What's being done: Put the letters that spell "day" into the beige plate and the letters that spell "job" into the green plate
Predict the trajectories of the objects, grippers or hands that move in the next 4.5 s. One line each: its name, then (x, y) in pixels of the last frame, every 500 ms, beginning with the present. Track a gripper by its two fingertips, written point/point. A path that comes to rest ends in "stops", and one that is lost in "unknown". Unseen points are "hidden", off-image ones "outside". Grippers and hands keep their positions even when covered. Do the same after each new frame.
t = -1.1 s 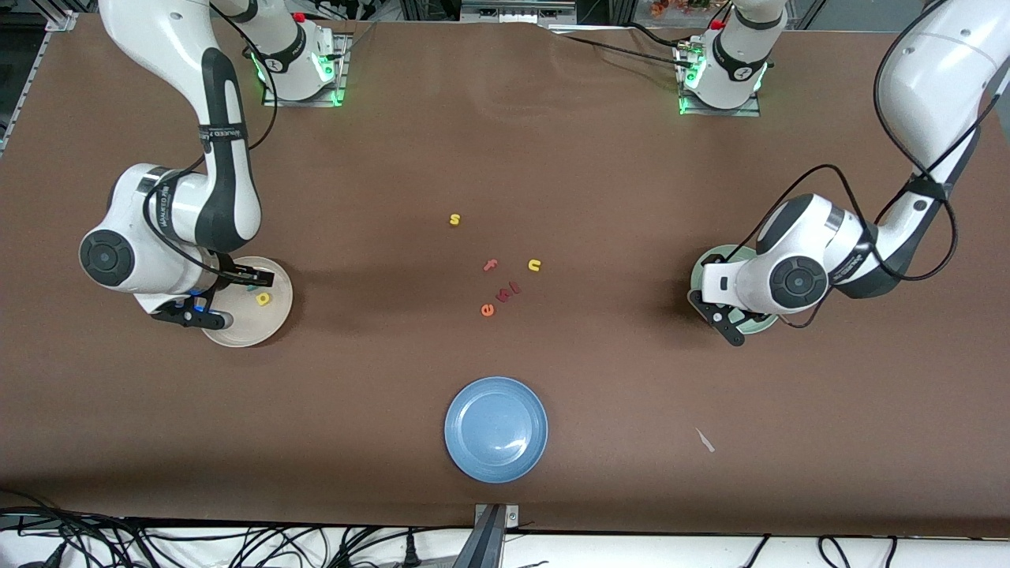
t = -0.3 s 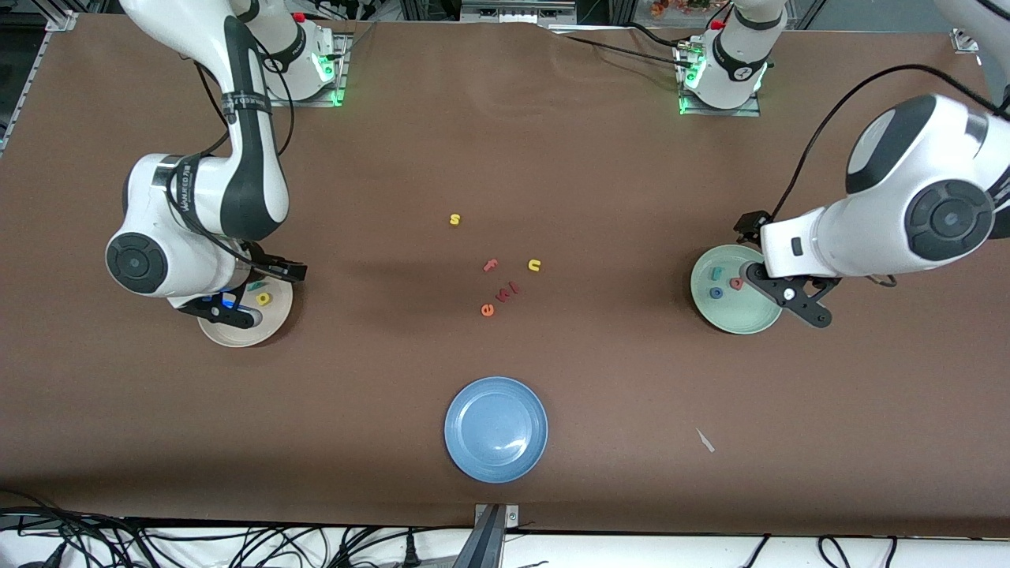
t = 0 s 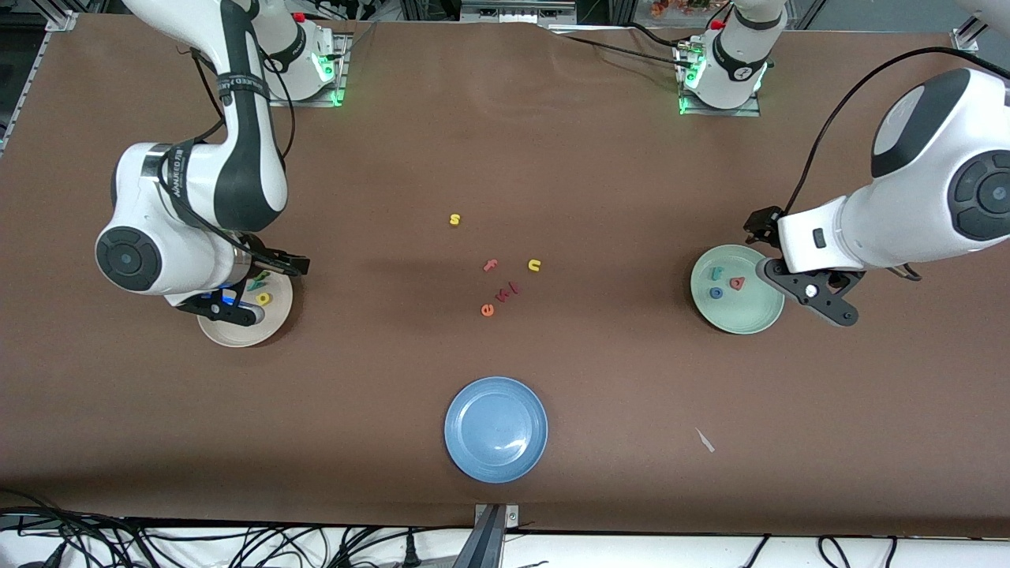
robot's left gripper: (752, 238)/(801, 270) (788, 256)/(849, 282) (810, 252)/(870, 259) (799, 208)/(862, 211) (803, 210)/(865, 212) stops
robot's right gripper: (253, 249)/(300, 261) (242, 243)/(290, 253) (204, 235)/(252, 245) (136, 211)/(194, 216) (105, 178)/(166, 183) (87, 174)/(150, 177) (84, 171)/(143, 181) (77, 173)/(138, 179) stops

